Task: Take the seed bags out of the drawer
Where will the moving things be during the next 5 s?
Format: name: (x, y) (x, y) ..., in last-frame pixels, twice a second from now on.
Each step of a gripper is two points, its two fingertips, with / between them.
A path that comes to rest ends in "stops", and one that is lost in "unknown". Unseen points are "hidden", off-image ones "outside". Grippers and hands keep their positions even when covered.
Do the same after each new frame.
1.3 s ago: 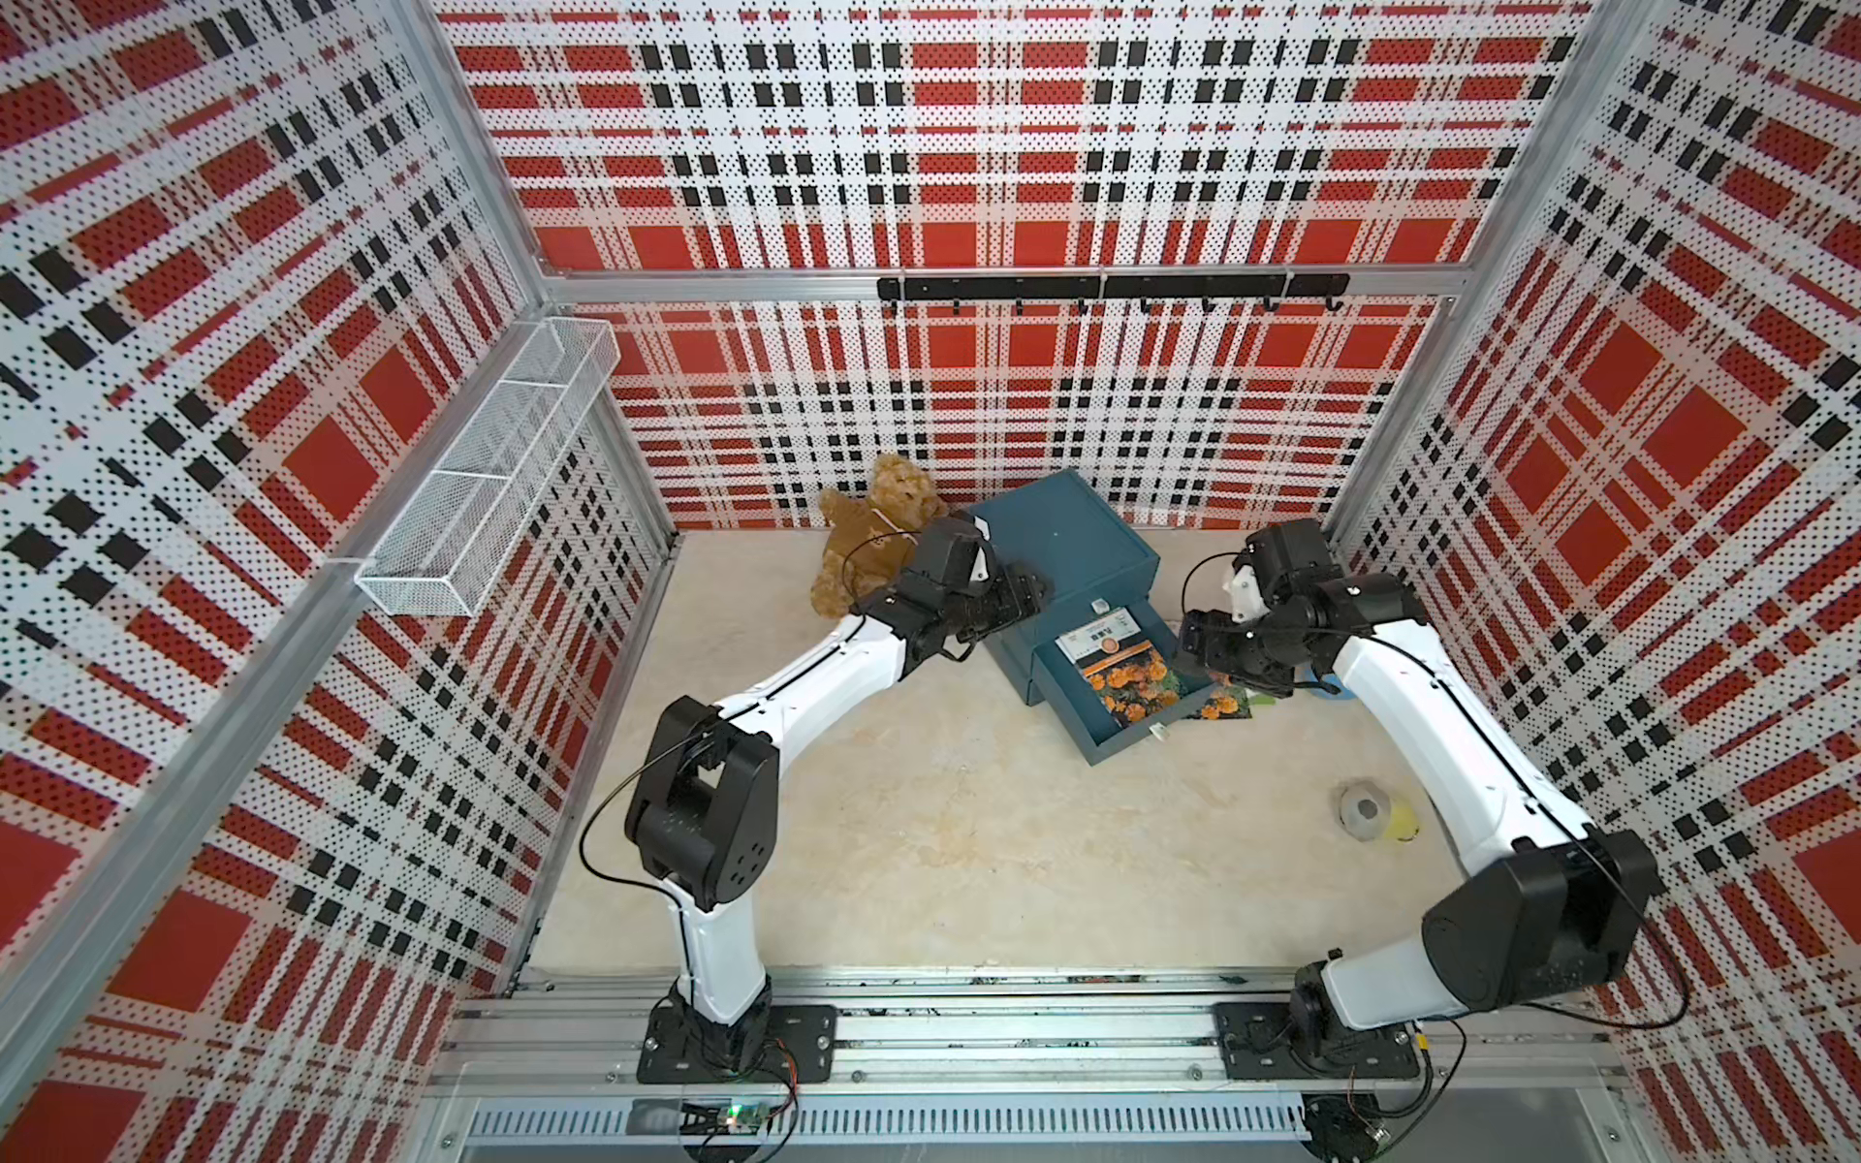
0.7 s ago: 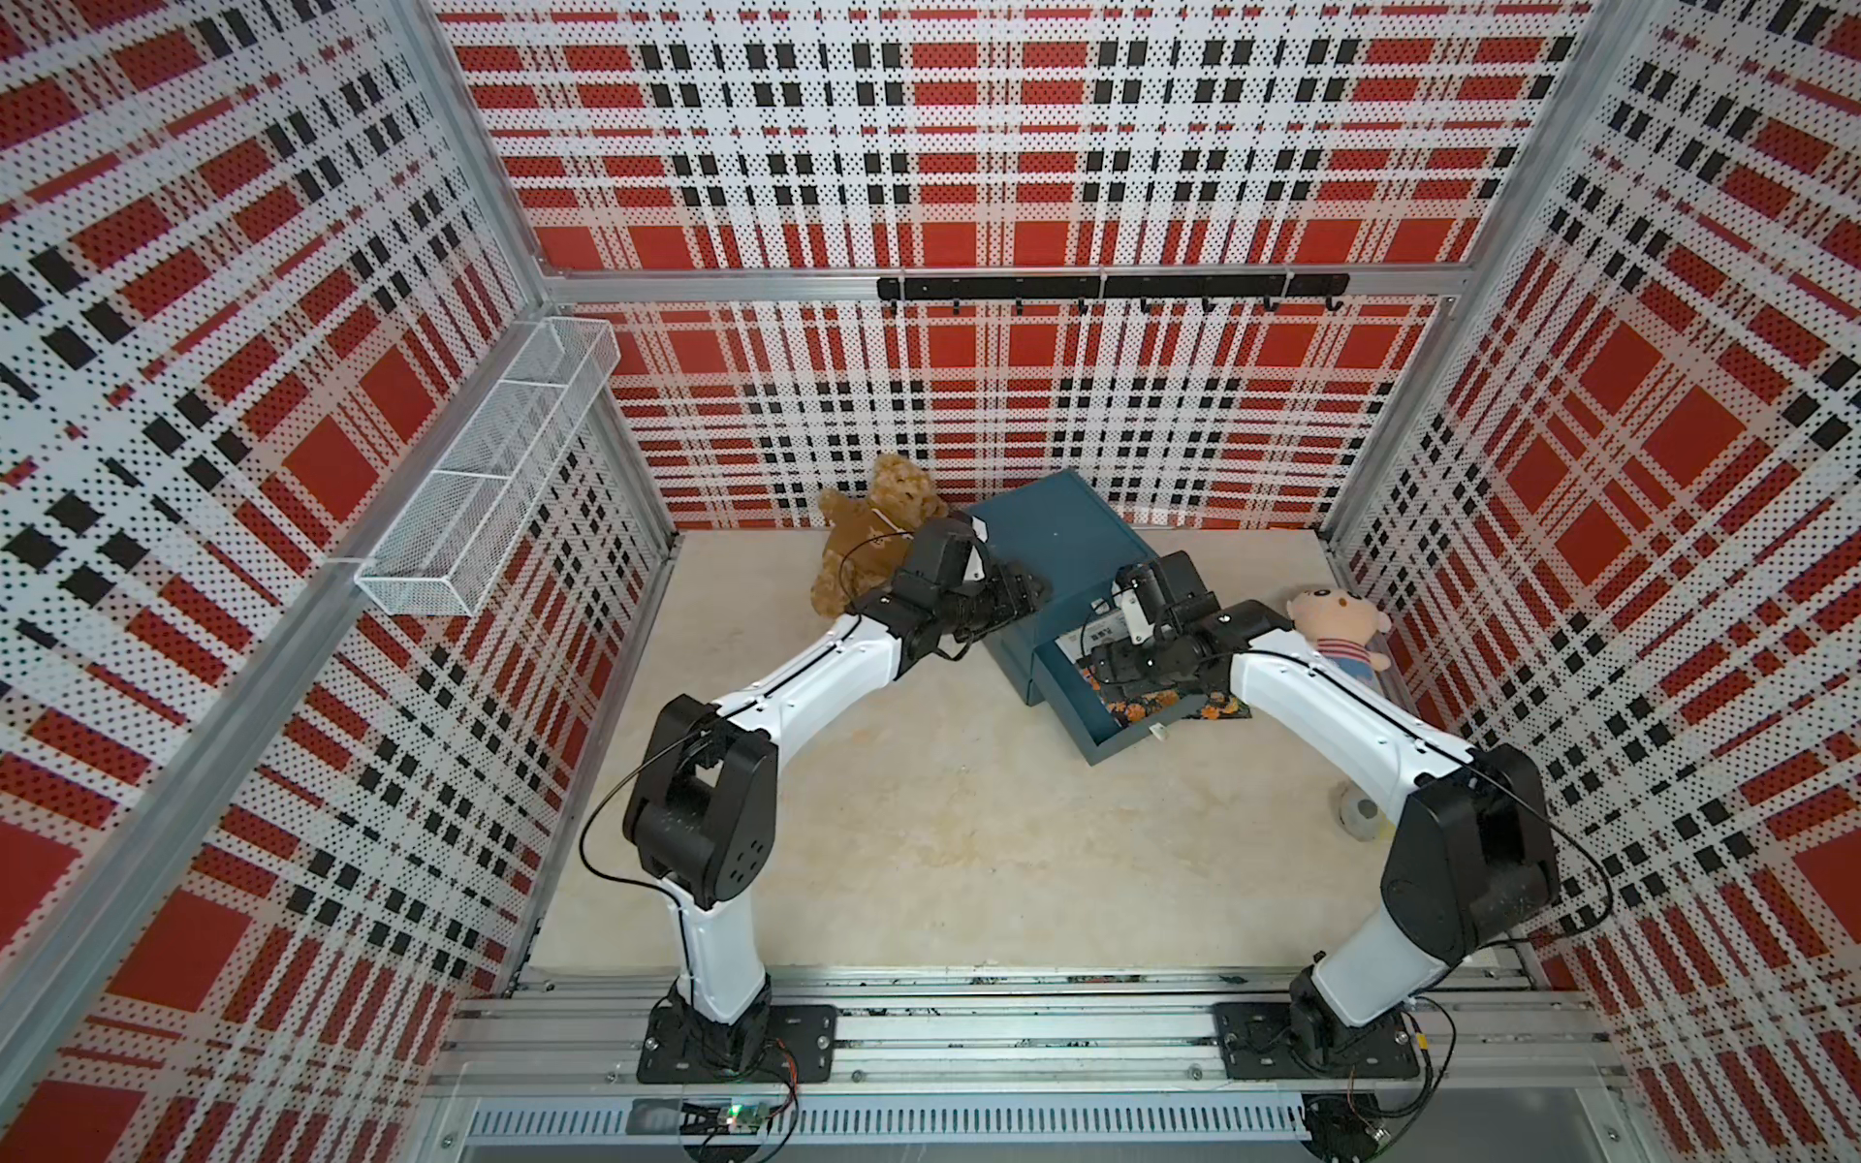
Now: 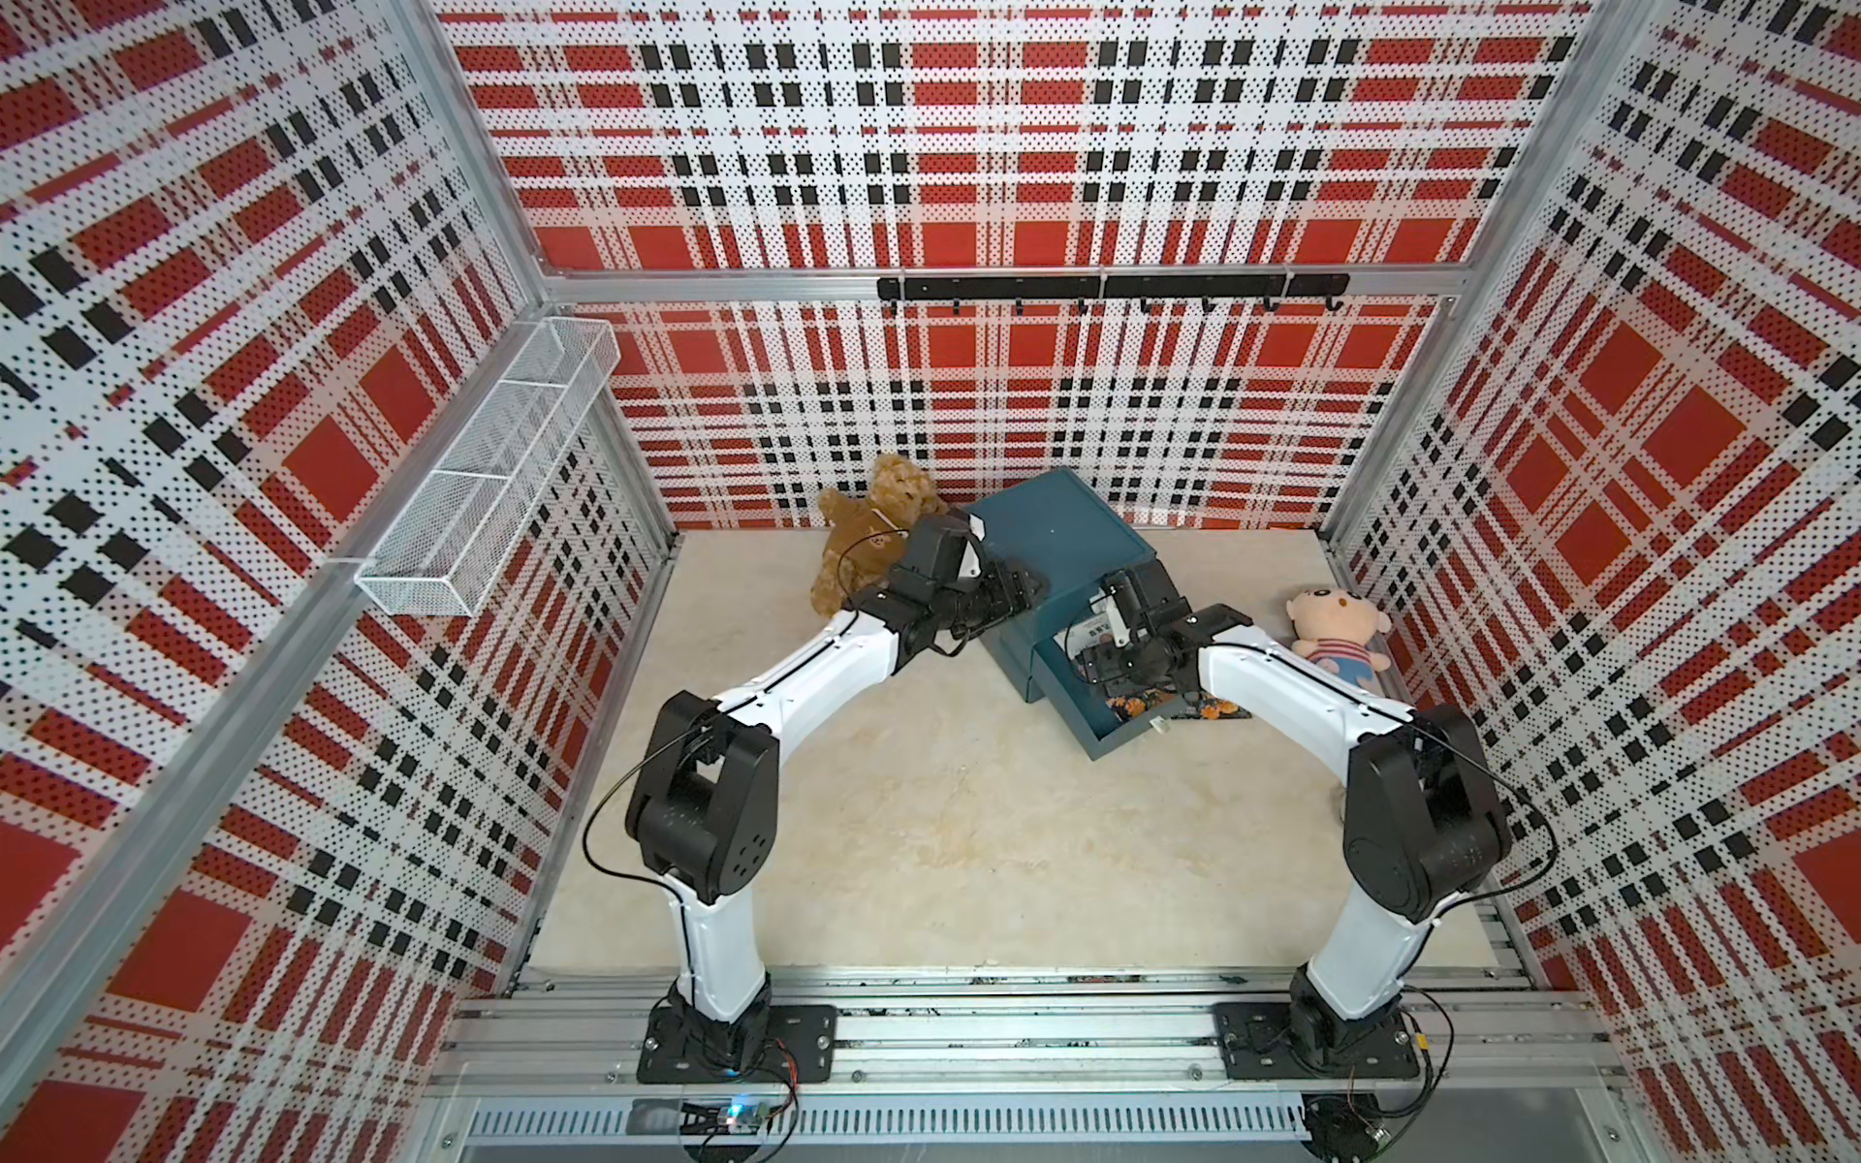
orange flower seed bag: (1117, 660) (1114, 659) (1114, 657) (1114, 657) (1114, 657) (1114, 654) (1114, 651) (1115, 647) (1131, 635) (1140, 638) (1153, 645)
purple flower seed bag: hidden hidden hidden hidden hidden hidden hidden hidden (1121, 666) (1139, 693) (1154, 721)
teal drawer: (1117, 672) (1116, 672) (1114, 672) (1114, 672) (1114, 672) (1114, 668) (1113, 666) (1111, 666) (1121, 670) (1136, 697) (1149, 727)
right gripper: (1090, 680)/(1079, 657) (1087, 678)/(1076, 655) (1085, 680)/(1076, 657) (1083, 679)/(1076, 656) (1082, 677)/(1076, 654) (1083, 677)/(1080, 654) (1088, 671)/(1085, 651) (1091, 665)/(1088, 650) (1115, 650)/(1114, 638) (1125, 652)/(1125, 640) (1138, 658)/(1138, 646)

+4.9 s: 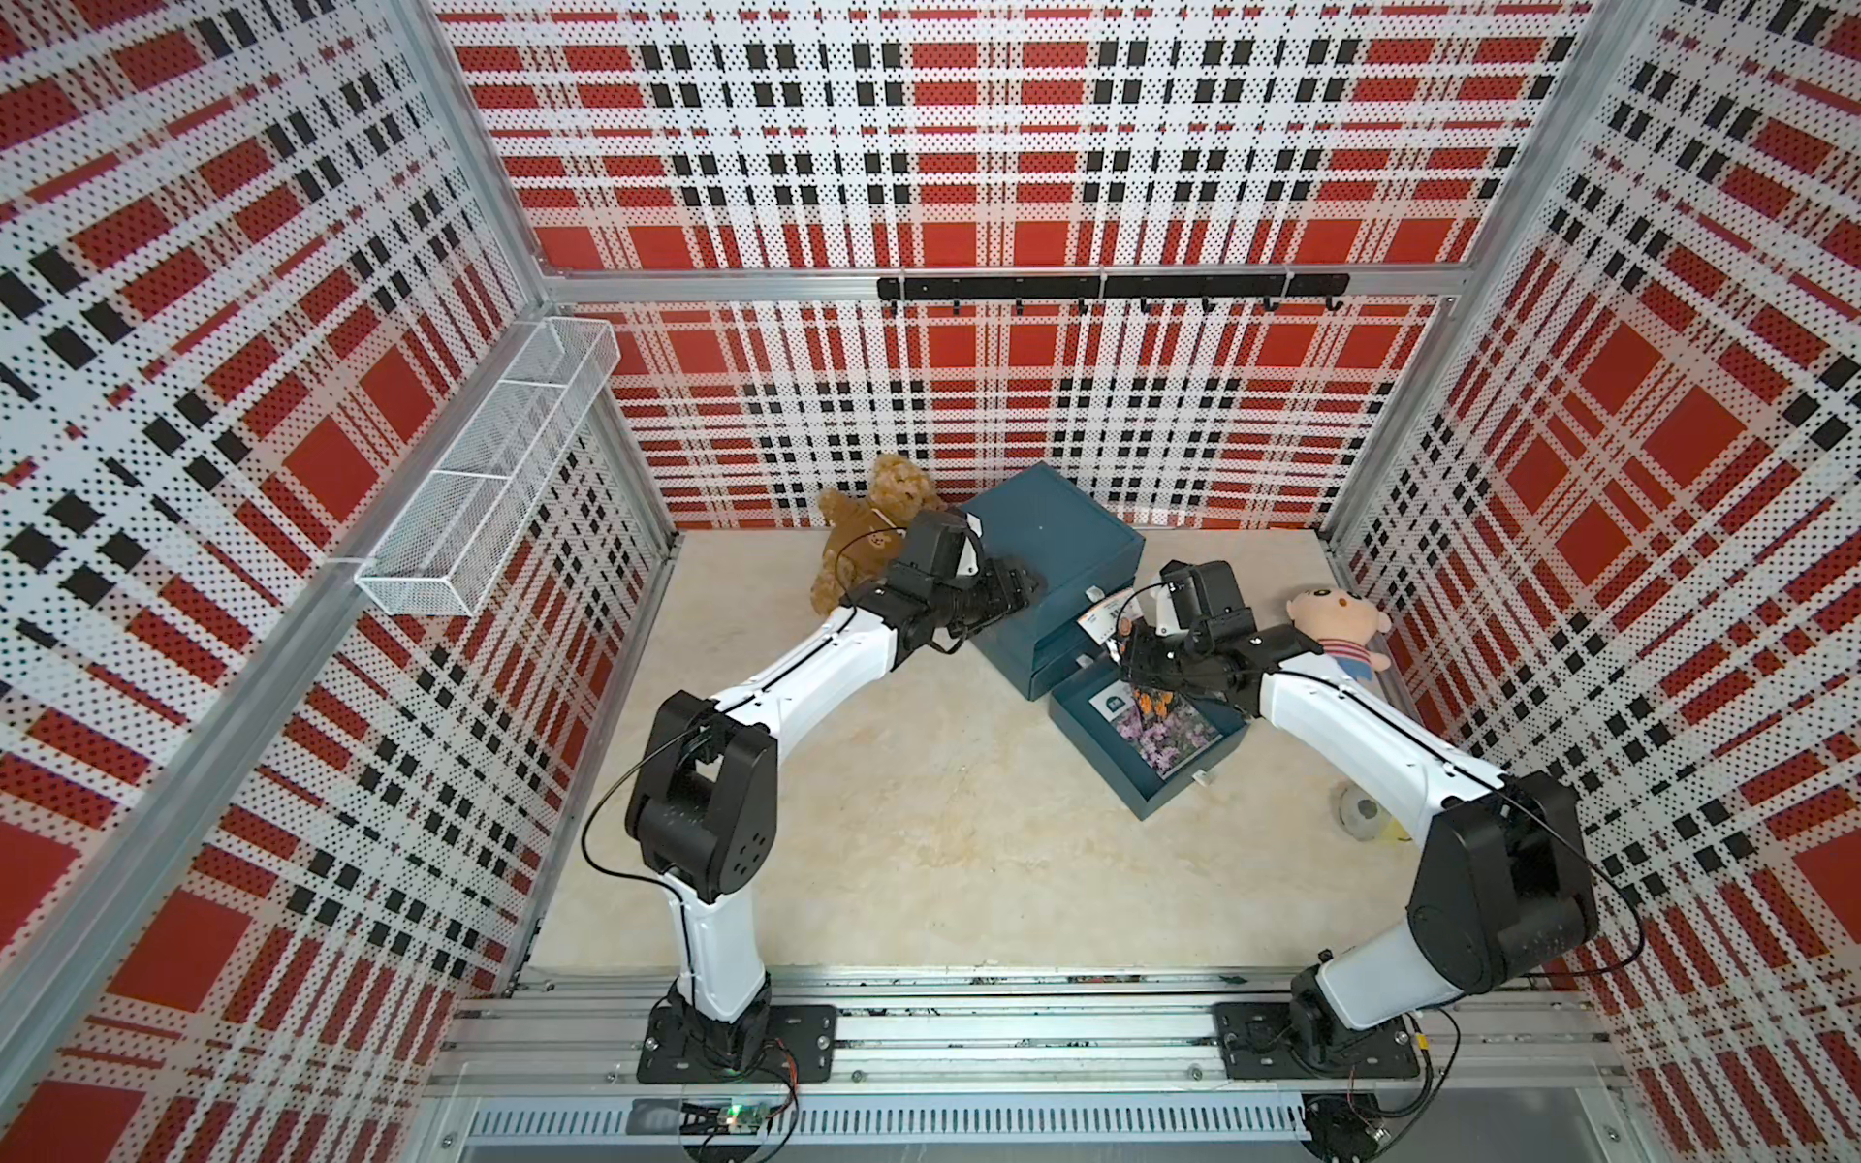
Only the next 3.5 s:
orange flower seed bag: (1143, 645) (1218, 640) (1236, 666) (1223, 698) stops
purple flower seed bag: (1154, 721) (1154, 718) (1154, 718) (1127, 742) stops
teal drawer: (1149, 727) (1149, 727) (1149, 727) (1119, 748) stops
left gripper: (1035, 579)/(1032, 602) (1035, 579)/(1032, 602) (1032, 579)/(1029, 602) (960, 575)/(963, 603) (837, 563)/(871, 601) (709, 669)/(773, 668) stops
right gripper: (1128, 660)/(1128, 648) (1201, 643)/(1201, 631) (1201, 654)/(1198, 640) (1186, 673)/(1187, 644) (1224, 625)/(1238, 577) (1231, 697)/(1232, 658) (1221, 721)/(1230, 692) (1211, 719)/(1220, 684)

